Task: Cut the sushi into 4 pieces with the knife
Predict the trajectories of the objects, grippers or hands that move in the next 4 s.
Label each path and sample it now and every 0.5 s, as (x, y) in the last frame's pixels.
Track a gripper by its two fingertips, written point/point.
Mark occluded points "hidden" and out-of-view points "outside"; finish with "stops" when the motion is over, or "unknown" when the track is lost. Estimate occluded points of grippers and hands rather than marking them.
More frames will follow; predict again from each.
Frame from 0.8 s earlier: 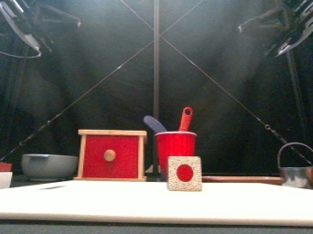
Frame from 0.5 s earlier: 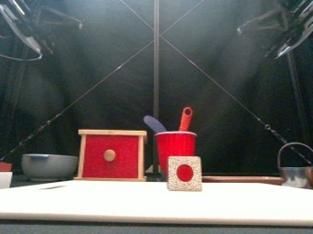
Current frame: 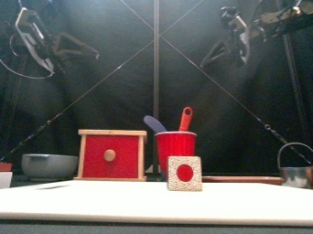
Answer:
left gripper: (98, 57)/(96, 59) (102, 69)/(101, 71) (102, 71)/(100, 73) (102, 72)/(100, 74) (101, 74)/(100, 76) stops
right gripper: (201, 66)/(202, 68) (188, 78)/(189, 80) (186, 92)/(186, 95) (184, 106)/(182, 111) (182, 120)/(179, 126) (186, 126)/(182, 128) (188, 131)/(185, 130) (184, 132)/(182, 131) (182, 132)/(181, 131)

